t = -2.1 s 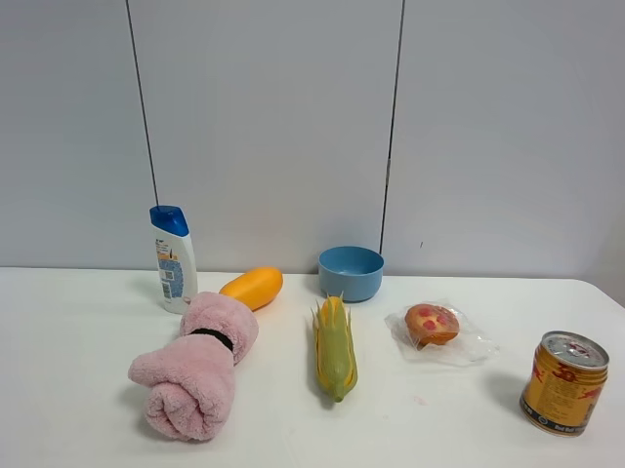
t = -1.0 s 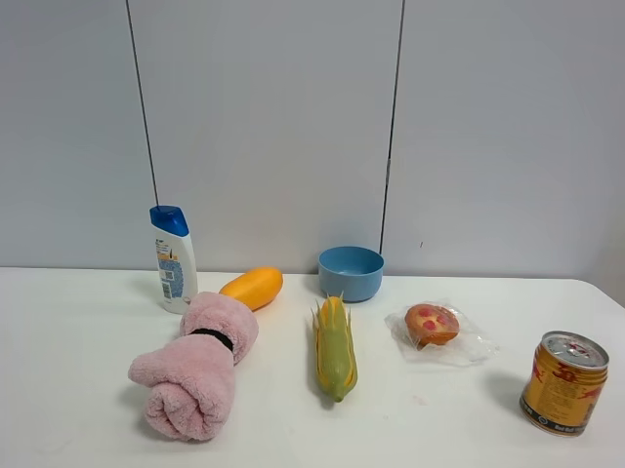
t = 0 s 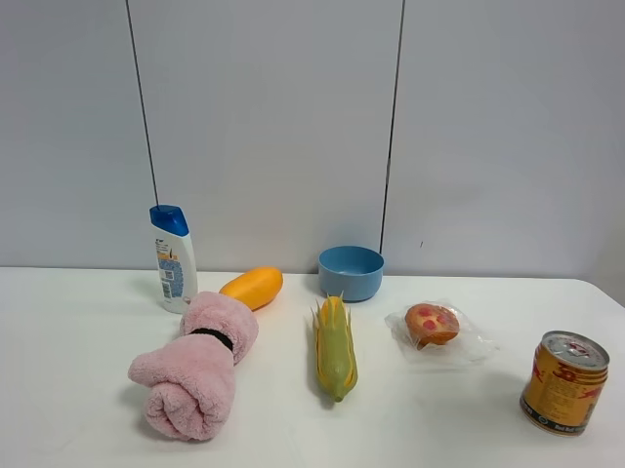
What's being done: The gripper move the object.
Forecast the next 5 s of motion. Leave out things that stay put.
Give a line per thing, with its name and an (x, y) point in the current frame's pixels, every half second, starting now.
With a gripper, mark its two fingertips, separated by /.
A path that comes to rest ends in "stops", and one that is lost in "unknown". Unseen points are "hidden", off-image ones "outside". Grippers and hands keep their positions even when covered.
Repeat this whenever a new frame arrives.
gold Red Bull can: (564, 383) (564, 383) (564, 383) (564, 383) (564, 383) (557, 384) (554, 388) (569, 372) (563, 273) (453, 231) (374, 203)
black robot gripper: outside (592, 299)/(623, 312) (565, 322)/(623, 335) (543, 341)/(623, 355) (523, 354)/(617, 367) (517, 367)/(603, 374) (514, 379)/(596, 382) (529, 362)/(610, 365) (527, 266)/(598, 266) (421, 227)/(487, 219) (351, 197)/(402, 193)

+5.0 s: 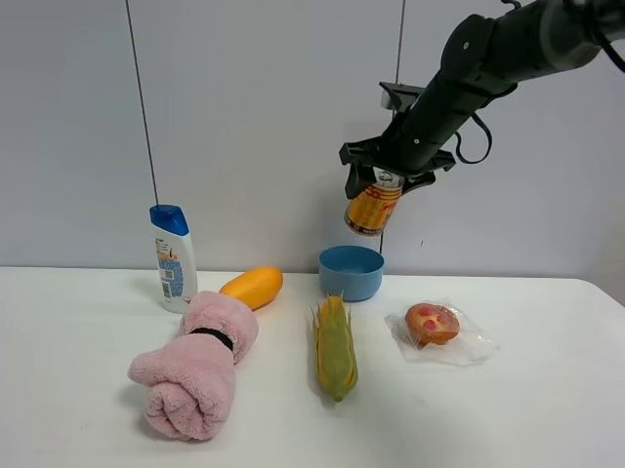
gold Red Bull can: (374, 203) (365, 222) (361, 243) (358, 251) (358, 253) (352, 265) (350, 261) stops
black robot gripper: (351, 197)/(402, 193) (343, 216)/(392, 213) (340, 237)/(386, 234) (339, 243)/(385, 240) (339, 245)/(385, 242) (330, 259)/(376, 255) (325, 255)/(376, 251) (325, 237)/(378, 234) (336, 193)/(395, 196) (367, 165)/(433, 166) (395, 163)/(463, 159)

